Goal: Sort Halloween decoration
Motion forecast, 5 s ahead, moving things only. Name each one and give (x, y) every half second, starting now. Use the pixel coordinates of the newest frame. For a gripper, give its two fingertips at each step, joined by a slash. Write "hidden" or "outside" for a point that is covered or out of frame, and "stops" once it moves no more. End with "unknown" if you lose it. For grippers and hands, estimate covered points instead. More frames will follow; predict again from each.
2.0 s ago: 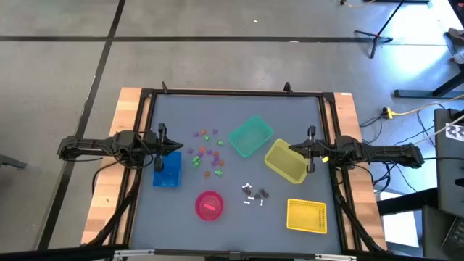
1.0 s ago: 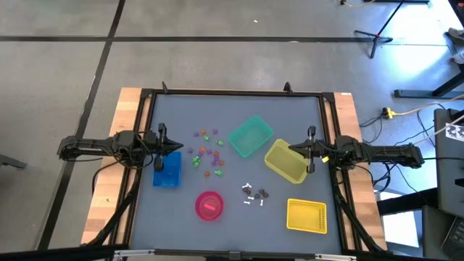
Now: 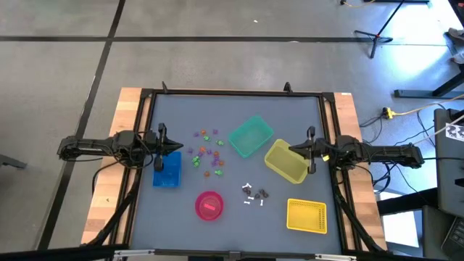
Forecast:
robot's right gripper: (289, 149)/(289, 149) (299, 146)/(297, 141) (294, 147)/(291, 136) (266, 158)/(265, 148) (255, 192)/(254, 181) (258, 204)/(258, 193) (263, 201)/(264, 191) (265, 199)/(266, 188) (265, 200)/(266, 190) stops

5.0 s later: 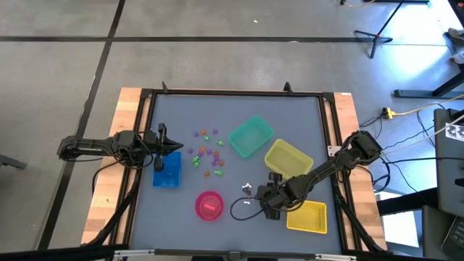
robot's left gripper: (183, 146)/(183, 146) (183, 146)/(183, 146) (183, 146)/(183, 146) (183, 146)/(183, 146) (183, 146)/(183, 146) (183, 146)/(183, 146) (183, 146)/(183, 146) (183, 145)/(183, 145) (181, 137)/(180, 142) (184, 130)/(184, 136) (206, 128)/(207, 134)
robot's right gripper: (265, 199)/(265, 193) (264, 199)/(265, 194) (264, 199)/(265, 194) (263, 200)/(263, 194) (265, 194)/(265, 189) (280, 177)/(280, 172) (287, 167)/(287, 162) (290, 166)/(290, 161) (290, 168)/(290, 158) (289, 169)/(290, 158) (286, 170)/(287, 159)

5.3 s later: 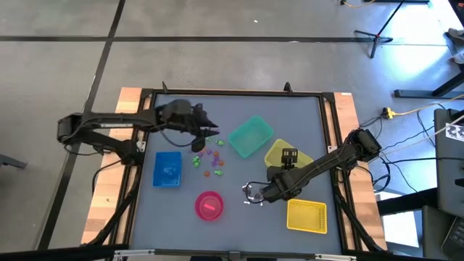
green toy figure: (207, 138) hidden hidden hidden hidden hidden hidden hidden hidden hidden (242, 140)
robot's left gripper: (219, 128)/(220, 133) (219, 127)/(219, 132) (212, 135)/(212, 139) (212, 136)/(211, 141) (210, 138)/(210, 143) (210, 140)/(210, 141) (210, 140)/(210, 140) (211, 143)/(211, 144) (229, 147)/(229, 148) (243, 134)/(243, 135) (243, 134)/(243, 135)

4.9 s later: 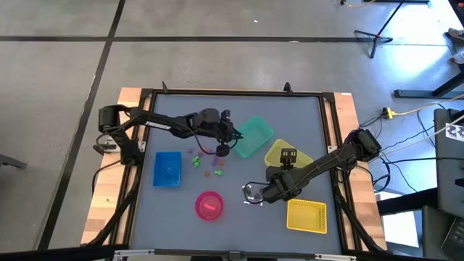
green toy figure: (241, 138) (243, 150) stops
robot's right gripper: (285, 170)/(285, 159) (285, 170)/(285, 159) (279, 172)/(280, 160) (265, 188)/(266, 175) (266, 192)/(264, 180) (263, 196)/(260, 185) (262, 195)/(260, 184) (262, 194)/(259, 183) (262, 195)/(260, 184) stops

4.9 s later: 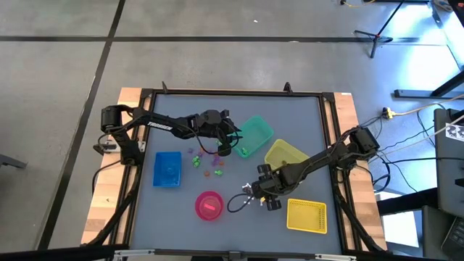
robot's left gripper: (243, 132)/(243, 137) (243, 132)/(243, 137) (243, 132)/(243, 137) (243, 132)/(243, 137) (243, 132)/(243, 137) (243, 132)/(243, 137) (243, 131)/(243, 136) (243, 131)/(243, 136) (243, 130)/(243, 135) (242, 125)/(243, 133) (244, 116)/(246, 125)
robot's right gripper: (262, 193)/(260, 187) (262, 193)/(260, 187) (262, 193)/(260, 187) (261, 192)/(260, 188) (261, 192)/(260, 188) (260, 186)/(259, 182) (279, 165)/(278, 161) (285, 157)/(285, 152) (286, 154)/(286, 149) (284, 158)/(285, 147) (284, 158)/(284, 147)

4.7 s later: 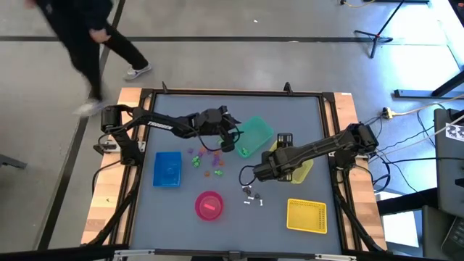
robot's left gripper: (243, 123)/(244, 132) (239, 117)/(239, 125) (219, 115)/(217, 122) (217, 119)/(216, 126) (222, 125)/(220, 133) (219, 128)/(217, 135) (217, 130)/(215, 137) stops

